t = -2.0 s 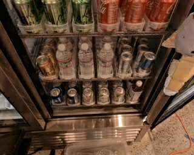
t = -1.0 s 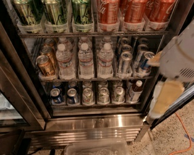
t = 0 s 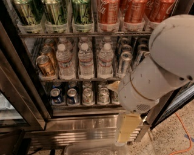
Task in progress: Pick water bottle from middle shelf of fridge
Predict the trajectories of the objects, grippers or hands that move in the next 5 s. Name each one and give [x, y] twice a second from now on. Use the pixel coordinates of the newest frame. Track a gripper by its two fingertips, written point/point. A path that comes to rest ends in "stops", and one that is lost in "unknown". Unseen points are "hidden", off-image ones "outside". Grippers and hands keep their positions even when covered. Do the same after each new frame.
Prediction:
robot gripper with yellow fingers: [119, 145]/[107, 87] [104, 142]/[101, 86] [88, 133]/[95, 82] [83, 125]/[94, 77] [82, 123]/[94, 76] [70, 119]/[91, 77] [63, 109]/[92, 72] [67, 94]/[101, 65] [69, 85]/[109, 61] stops

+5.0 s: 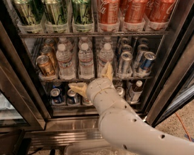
robot gripper with yellow fingers: [69, 85]/[109, 62] [68, 85]/[105, 63] [68, 84]/[103, 64] [70, 78]/[95, 64] [71, 73]/[93, 63] [72, 69]/[95, 61] [72, 67]/[95, 61] [74, 64]/[96, 58] [74, 63]/[97, 58] [75, 63]/[97, 58] [77, 62]/[95, 58]

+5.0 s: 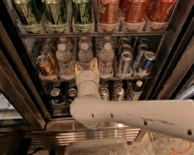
clear water bottle with white cap: [86, 61] [86, 60] [86, 60] [87, 62] [87, 61] [88, 60] [88, 59] [93, 62] [98, 66] [101, 68] [99, 75]
clear water bottle with white cap: [86, 53] [86, 53] [86, 53] [86, 53] hidden hidden hidden hidden hidden [95, 67] [92, 68]
clear water bottle with white cap: [106, 61] [106, 61] [106, 61] [106, 61] [106, 61] [106, 61] [106, 61] [108, 60] [110, 60] [112, 60] [109, 60]
robot gripper with yellow fingers: [77, 62]/[95, 58] [78, 61]/[94, 58] [79, 61]/[94, 58] [79, 61]/[95, 58] [79, 61]/[95, 58] [79, 61]/[96, 58] [79, 60]/[96, 57] [83, 66]/[102, 62] [87, 72]/[107, 67] [90, 76]/[111, 71] [89, 84]/[109, 77]

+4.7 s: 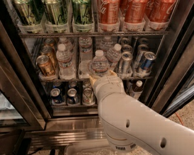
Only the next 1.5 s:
clear water bottle with white cap: [101, 68] [98, 79] [95, 87] [93, 95]
clear water bottle with white cap: [95, 67] [90, 69] [87, 70] [86, 71]
clear water bottle with white cap: [112, 60] [108, 60] [106, 61] [106, 61]
robot gripper with yellow fingers: [90, 76]/[111, 71] [88, 87]/[107, 80] [85, 97]/[105, 88] [83, 105]/[103, 96]

